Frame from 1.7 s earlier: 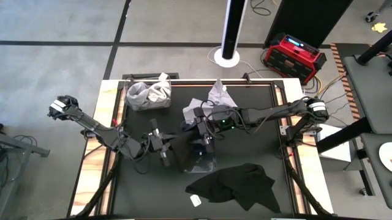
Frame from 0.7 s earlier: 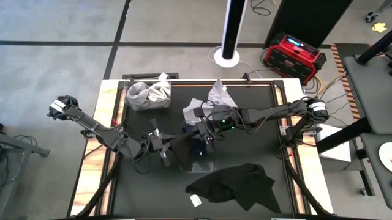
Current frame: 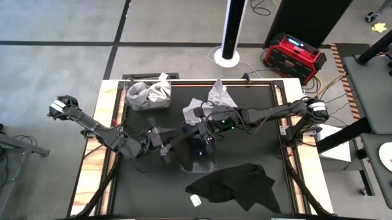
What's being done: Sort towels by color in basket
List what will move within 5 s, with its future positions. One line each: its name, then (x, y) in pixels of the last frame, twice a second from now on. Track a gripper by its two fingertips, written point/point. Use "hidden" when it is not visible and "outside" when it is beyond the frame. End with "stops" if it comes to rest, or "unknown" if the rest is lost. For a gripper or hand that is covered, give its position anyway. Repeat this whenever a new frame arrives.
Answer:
dark gray towel: (183, 148) (183, 146) (183, 145) (184, 146) (186, 147) (190, 149) (199, 142) (207, 124) (207, 128) (207, 132) (207, 133)
left gripper: (176, 130)/(177, 144) (176, 128)/(178, 142) (174, 127)/(178, 141) (174, 126)/(178, 141) (175, 126)/(178, 140) (175, 126)/(178, 140) (172, 129)/(176, 144) (175, 128)/(181, 144) (185, 126)/(189, 142) (194, 125)/(197, 140) (201, 127)/(202, 136)
right gripper: (186, 134)/(189, 137) (186, 133)/(189, 137) (188, 132)/(191, 136) (190, 132)/(192, 136) (192, 134)/(194, 137) (195, 136)/(197, 139) (205, 126)/(206, 130) (211, 112)/(212, 116) (210, 117)/(211, 120) (209, 121)/(210, 125) (210, 120)/(211, 124)

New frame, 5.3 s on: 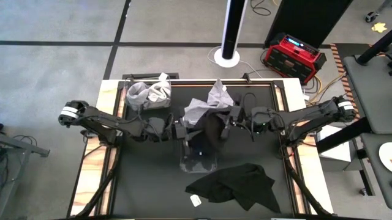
dark gray towel: (208, 132) (202, 130) (198, 137) (198, 145) (197, 153) (197, 156) stops
left gripper: (202, 130)/(202, 133) (192, 131)/(193, 133) (192, 136)/(192, 138) (195, 147)/(195, 149) (196, 155)/(196, 157) (195, 158)/(195, 160) stops
right gripper: (214, 114)/(214, 118) (220, 109)/(217, 118) (224, 109)/(220, 120) (224, 109)/(220, 120) (224, 115)/(221, 119) stops

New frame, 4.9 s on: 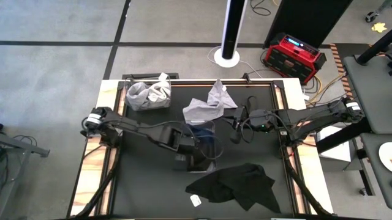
left gripper: (197, 156)/(196, 160) (197, 157)/(195, 161) (196, 158)/(194, 163) (192, 159)/(189, 164) (194, 161)/(191, 165) (196, 162)/(193, 166) (198, 163)/(195, 167) (198, 161)/(196, 166) (197, 153)/(194, 162) (187, 136)/(185, 147) (176, 125)/(175, 131)
right gripper: (222, 116)/(221, 119) (222, 116)/(221, 119) (222, 116)/(221, 119) (222, 116)/(221, 119) (222, 116)/(221, 119) (222, 116)/(221, 119) (222, 116)/(221, 119) (222, 116)/(221, 119) (223, 114)/(221, 117) (224, 107)/(222, 111) (229, 109)/(228, 115)

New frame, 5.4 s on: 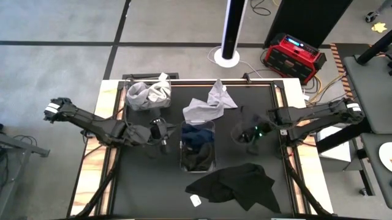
black towel with white tag: (238, 186) (238, 186) (238, 185) (236, 178) (231, 159) (226, 157) (228, 158) (229, 158) (227, 159) (222, 153) (216, 148)
left gripper: (178, 125)/(175, 130) (178, 125)/(175, 130) (178, 125)/(175, 130) (178, 126)/(176, 131) (180, 127)/(178, 133) (186, 129)/(186, 140) (201, 136)/(201, 152) (215, 138)/(214, 154) (220, 137)/(219, 149) (218, 133)/(217, 141) (216, 129)/(216, 133)
right gripper: (236, 125)/(238, 136) (244, 153)/(247, 166) (244, 162)/(246, 168) (243, 160)/(244, 163) (239, 143)/(239, 147) (237, 144)/(237, 148) (237, 146)/(237, 149) (236, 145)/(236, 148) (234, 143)/(234, 146) (230, 139)/(230, 142) (227, 135)/(226, 138)

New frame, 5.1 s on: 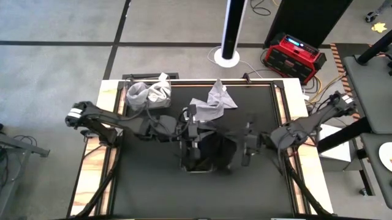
black towel with white tag: (215, 147) (213, 149) (211, 150) (210, 151) (208, 150) (206, 149) (205, 146) (208, 139) (210, 131) (213, 130) (214, 131)
left gripper: (216, 128)/(216, 131) (216, 129)/(216, 132) (216, 129)/(216, 132) (216, 130)/(216, 133) (215, 131)/(215, 134) (215, 132)/(215, 135) (212, 127)/(212, 134) (209, 118)/(210, 129) (209, 113)/(211, 127) (211, 120)/(211, 133) (213, 132)/(212, 138)
right gripper: (226, 134)/(225, 137) (221, 133)/(221, 136) (217, 132)/(216, 135) (213, 131)/(212, 135) (212, 134)/(212, 138) (211, 137)/(212, 142) (211, 140)/(212, 145) (214, 134)/(214, 138) (216, 126)/(216, 130) (218, 124)/(217, 127) (217, 122)/(216, 126)

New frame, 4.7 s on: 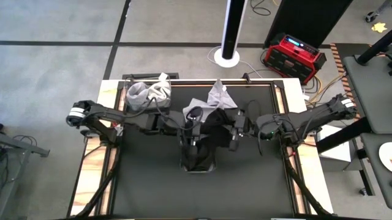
black towel with white tag: (214, 131) (214, 131) (212, 131) (208, 130) (205, 127) (205, 125) (206, 120) (209, 120) (211, 121) (211, 123) (212, 126)
left gripper: (212, 125)/(210, 136) (214, 136)/(214, 139) (213, 140)/(212, 142) (210, 134)/(210, 137) (210, 128)/(211, 130) (210, 129)/(210, 132) (207, 122)/(207, 127) (205, 118)/(206, 128) (204, 114)/(205, 130) (208, 118)/(208, 133) (208, 125)/(207, 131)
right gripper: (218, 123)/(217, 127) (216, 122)/(216, 126) (227, 105)/(224, 120) (229, 106)/(224, 121) (217, 121)/(216, 138) (214, 123)/(214, 137) (214, 122)/(213, 130) stops

